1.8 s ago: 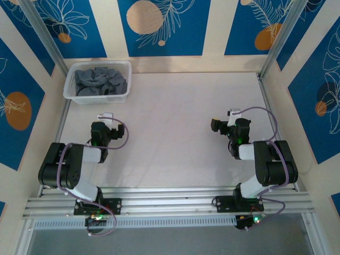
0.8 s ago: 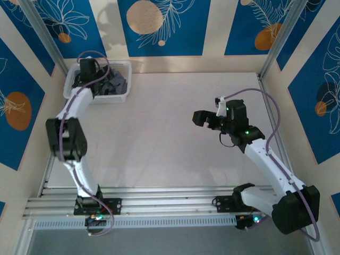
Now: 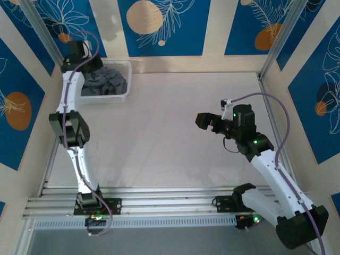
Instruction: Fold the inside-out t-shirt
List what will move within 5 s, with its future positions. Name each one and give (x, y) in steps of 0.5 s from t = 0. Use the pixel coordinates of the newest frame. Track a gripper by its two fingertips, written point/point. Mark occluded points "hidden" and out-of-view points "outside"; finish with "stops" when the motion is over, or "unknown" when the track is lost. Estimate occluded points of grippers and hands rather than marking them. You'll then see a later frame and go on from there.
gray t-shirt: (100, 82) (100, 82) (100, 82) (104, 73) (142, 81) (157, 95) (165, 109) (173, 123) (186, 121) (208, 119) (202, 128)
robot's left gripper: (101, 62)/(101, 62) (86, 53)/(93, 50) (85, 86)/(93, 78) (98, 55)/(98, 55) (118, 39)/(118, 39) (125, 114)/(134, 110) (141, 137)/(154, 136) (138, 123)/(138, 123) (90, 77)/(90, 77) (98, 123)/(104, 120) (132, 115)/(142, 116)
robot's right gripper: (197, 117)/(212, 119) (198, 117)/(213, 121) (196, 118)/(211, 123) (195, 113)/(209, 118) (202, 113)/(216, 117) (198, 120)/(213, 124) (178, 155)/(190, 157) (200, 131)/(200, 131) (261, 86)/(261, 86) (259, 58)/(260, 58) (159, 100)/(162, 99)

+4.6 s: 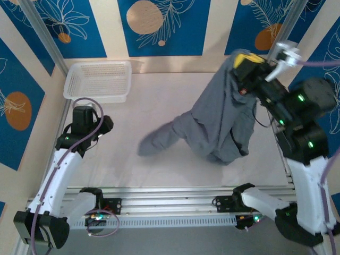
gray t-shirt: (212, 118) (200, 130) (190, 140) (190, 140) (190, 139) (191, 130) (189, 115) (181, 101) (193, 121) (198, 132) (197, 130)
robot's left gripper: (101, 125)/(109, 121) (132, 115)/(142, 116) (147, 129)/(160, 130) (161, 131)/(161, 131) (149, 107)/(149, 107) (147, 116)/(147, 116) (125, 79)/(126, 79) (94, 77)/(94, 77) (119, 59)/(120, 59) (138, 77)/(152, 76) (176, 130)/(187, 137)
robot's right gripper: (238, 53)/(239, 53) (153, 110)/(161, 107) (224, 114)/(236, 123) (225, 132)/(227, 135) (228, 120)/(234, 127) (222, 135)/(222, 135) (248, 85)/(249, 85) (278, 73)/(278, 73) (250, 59)/(250, 60) (222, 78)/(234, 85) (206, 139)/(216, 145)

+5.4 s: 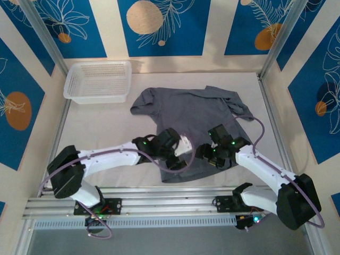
gray t-shirt: (197, 130) (197, 130) (197, 129) (198, 128) (198, 125) (194, 123) (190, 121) (189, 120) (190, 120) (192, 118) (196, 117)
robot's left gripper: (180, 149)/(186, 164) (175, 157)/(180, 173) (176, 163)/(176, 163) (175, 146)/(175, 146) (164, 130)/(164, 130) (134, 124)/(134, 124) (167, 131)/(179, 146) (175, 130)/(178, 133) (181, 122)/(181, 122) (191, 109)/(191, 109) (211, 83)/(212, 83)
robot's right gripper: (198, 156)/(210, 161) (206, 148)/(217, 155) (207, 149)/(218, 156) (199, 137)/(212, 131) (191, 147)/(199, 132) (205, 128)/(206, 127) (195, 124)/(196, 124) (207, 121)/(207, 121) (192, 132)/(194, 131) (186, 125)/(187, 125) (190, 107)/(190, 107)

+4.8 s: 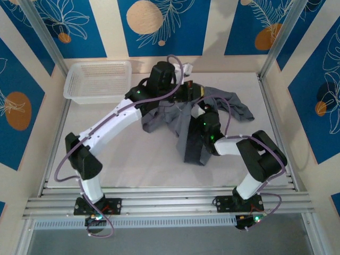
gray t-shirt: (194, 117) (200, 117) (197, 117) (195, 118) (192, 117) (190, 116) (193, 115) (197, 118) (198, 129) (197, 134) (193, 135)
robot's left gripper: (203, 93)/(204, 93) (220, 85)/(221, 85) (227, 92)/(227, 92) (247, 101)/(247, 101) (249, 110)/(249, 110) (249, 110)/(249, 110) (199, 88)/(199, 88) (147, 105)/(147, 105) (144, 101)/(155, 98) (190, 108)/(194, 111) (176, 102)/(176, 102)
robot's right gripper: (199, 99)/(200, 99) (187, 106)/(187, 106) (176, 121)/(177, 121) (171, 119)/(171, 119) (166, 124)/(178, 123) (165, 126)/(173, 123) (175, 135)/(175, 135) (184, 120)/(184, 120) (187, 115)/(188, 115) (181, 121)/(181, 121) (182, 120)/(182, 120)

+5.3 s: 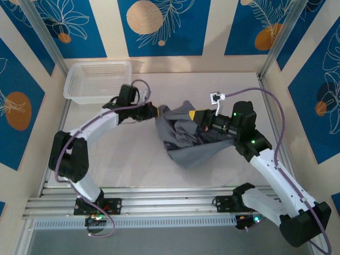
gray t-shirt: (191, 135) (195, 150) (196, 150) (195, 149) (194, 149) (191, 149) (190, 150) (191, 152) (191, 153) (190, 156) (190, 156)
robot's left gripper: (158, 113)/(159, 113) (157, 115)/(165, 116) (177, 123)/(186, 130) (172, 99)/(172, 99) (166, 100)/(166, 100) (160, 100)/(161, 100) (150, 108)/(157, 107) (168, 119)/(177, 127) (174, 120)/(174, 120) stops
robot's right gripper: (190, 112)/(190, 112) (198, 105)/(198, 105) (193, 107)/(193, 107) (200, 107)/(200, 107) (174, 116)/(183, 110) (172, 120)/(172, 119) (183, 116)/(183, 116) (182, 117)/(182, 117) (191, 124)/(191, 124) (185, 134)/(194, 128) (179, 123)/(180, 122)

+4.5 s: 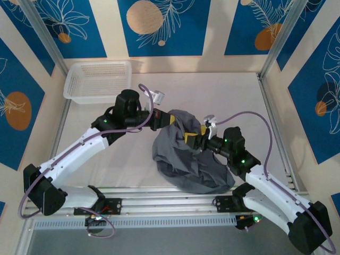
gray t-shirt: (190, 156) (190, 156) (189, 156) (188, 156) (188, 156) (189, 156) (188, 157) (181, 157) (182, 157) (183, 155) (186, 153)
robot's left gripper: (173, 118)/(174, 118) (173, 118)/(174, 118) (164, 120)/(165, 120) (153, 117)/(160, 120) (166, 122)/(174, 129) (175, 125)/(184, 133) (175, 125)/(175, 125) (171, 124)/(171, 124) (173, 127)/(173, 127) (164, 122)/(165, 122) (147, 120)/(157, 123)
robot's right gripper: (186, 134)/(194, 128) (179, 123)/(181, 122) (180, 129)/(180, 129) (181, 124)/(182, 124) (181, 121)/(181, 121) (180, 122)/(181, 122) (184, 121)/(185, 121) (195, 136)/(200, 136) (176, 129)/(183, 115) (187, 116)/(187, 116) (198, 112)/(198, 112)

